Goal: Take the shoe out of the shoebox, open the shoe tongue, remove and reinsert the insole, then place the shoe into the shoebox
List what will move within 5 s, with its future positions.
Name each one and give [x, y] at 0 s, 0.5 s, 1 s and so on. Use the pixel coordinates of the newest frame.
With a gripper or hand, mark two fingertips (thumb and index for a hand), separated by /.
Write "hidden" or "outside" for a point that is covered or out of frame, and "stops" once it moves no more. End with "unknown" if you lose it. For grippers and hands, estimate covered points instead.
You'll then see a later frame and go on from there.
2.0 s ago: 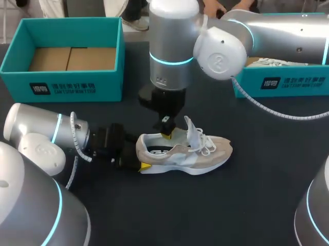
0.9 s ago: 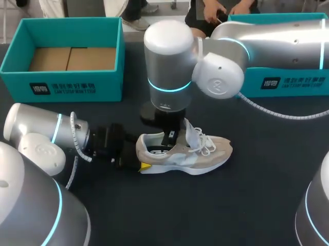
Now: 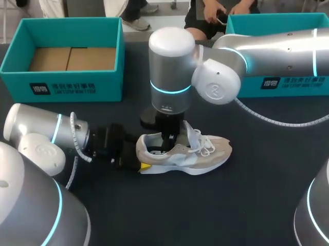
black insole with white logo: [183, 156] [183, 155] [181, 152] [177, 146] [173, 140] [171, 139] [170, 139] [170, 139] [170, 139] [166, 134] [158, 116]
hand on the right: [230, 13]/[236, 17] [230, 13]/[236, 17] [230, 13]/[236, 17] outside outside outside outside outside [236, 6]/[243, 13] [236, 5]/[241, 13] outside
robot's right gripper: [169, 156]/[171, 152] [172, 157]/[173, 157] [178, 143]/[178, 143] [178, 134]/[178, 134] [165, 126]/[165, 126] [155, 132]/[159, 123] [159, 133]/[162, 121] [155, 131]/[156, 120] [156, 134]/[154, 129] [149, 133]/[149, 132] [135, 94]/[134, 94]

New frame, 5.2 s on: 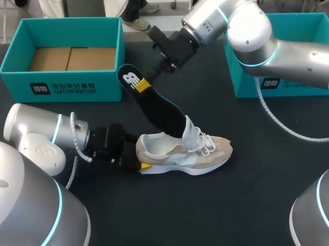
black insole with white logo: [155, 105] [156, 105] [156, 85] [159, 81] [163, 78] [167, 77] [180, 78] [175, 88] [165, 101] [161, 104] [162, 104]
hand on the left: outside outside outside [226, 4]/[216, 16] [227, 6]/[217, 16] [226, 6]/[218, 12] [220, 9]/[213, 18] [219, 8]/[212, 20] [220, 6]/[212, 20] [220, 11]/[213, 25] [220, 11]/[213, 25]
hand on the right: outside outside outside outside outside [225, 3]/[227, 9] [233, 2]/[237, 6] outside outside outside outside
robot's left gripper: [150, 149]/[150, 168] [150, 149]/[150, 168] [150, 149]/[150, 168] [150, 149]/[150, 168] [150, 149]/[150, 168] [150, 149]/[150, 168] [150, 149]/[150, 168] [150, 149]/[150, 168] [150, 149]/[150, 168] [150, 149]/[150, 168] [142, 145]/[144, 167]
robot's right gripper: [137, 92]/[137, 92] [138, 93]/[138, 93] [139, 70]/[139, 69] [146, 64]/[146, 64] [151, 59]/[151, 59] [155, 56]/[154, 56] [166, 47]/[165, 47] [166, 52]/[166, 53] [154, 63]/[154, 64] [153, 66]/[153, 67] [153, 67]/[153, 68]

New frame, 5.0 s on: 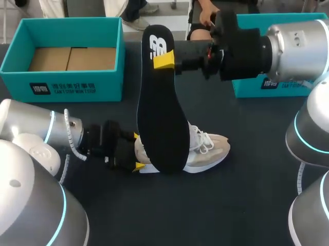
beige and white sneaker: [182, 150] [182, 150] [182, 150] [182, 150] [182, 150] [182, 150] [182, 150] [182, 150] [182, 150] [182, 150] [173, 137]
hand on the left: [220, 11]/[213, 25] [228, 7]/[216, 18] [227, 7]/[216, 18] [227, 7]/[216, 19] [228, 7]/[216, 19] [228, 6]/[216, 18] [228, 6]/[216, 18] [228, 6]/[216, 18] [228, 6]/[216, 18] [227, 6]/[216, 18] [219, 7]/[214, 14]
hand on the right: outside [232, 4]/[239, 7] [236, 8]/[242, 13] [229, 5]/[240, 13] [231, 3]/[243, 11] [233, 4]/[239, 12] [231, 3]/[241, 13] [231, 4]/[242, 14] [231, 4]/[242, 14] [231, 4]/[240, 14] [231, 6]/[239, 14]
robot's left gripper: [142, 145]/[144, 167] [141, 141]/[144, 163] [135, 135]/[141, 156] [136, 124]/[143, 147] [138, 120]/[145, 145] [140, 119]/[148, 142] [144, 118]/[151, 141] [159, 119]/[163, 141] [171, 125]/[174, 144] [177, 135]/[178, 140] [171, 130]/[171, 131]

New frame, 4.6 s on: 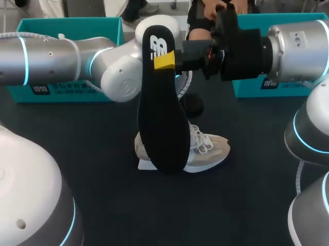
beige and white sneaker: [182, 149] [171, 134] [168, 129] [168, 126] [169, 124] [166, 128] [168, 125] [179, 130] [183, 136] stops
hand on the left: [227, 6]/[216, 18] [217, 7]/[214, 13] outside outside outside outside outside outside outside outside outside
robot's left gripper: [178, 138]/[178, 139] [171, 126]/[170, 127] [170, 124]/[170, 125] [173, 122]/[172, 122] [175, 124]/[174, 124] [176, 132]/[175, 132] [178, 124]/[177, 124] [188, 130]/[187, 130] [191, 136]/[189, 136] [206, 130]/[187, 126] [208, 90]/[181, 91]

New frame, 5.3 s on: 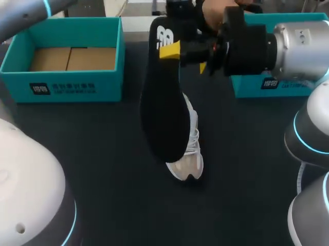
black insole with white logo: [165, 94] [178, 89] [191, 84] [204, 79] [206, 74] [209, 70] [202, 69] [185, 66] [174, 66] [170, 66] [156, 65]
robot's left gripper: [197, 74]/[168, 78] [170, 63]/[141, 73] [162, 59]/[137, 75] [160, 49]/[140, 70] [150, 44]/[137, 70] [148, 46]/[137, 73] [144, 54]/[139, 79] [160, 55]/[159, 80] [175, 53]/[173, 74] [173, 63]/[173, 66] [162, 63]/[162, 64]
robot's right gripper: [160, 56]/[160, 57] [193, 47]/[193, 48] [203, 50]/[203, 51] [210, 47]/[210, 48] [217, 40]/[217, 41] [217, 41]/[217, 42] [210, 46]/[210, 47] [187, 42]/[187, 43] [172, 41]/[172, 42] [171, 43]/[171, 44] [173, 43]/[172, 60]

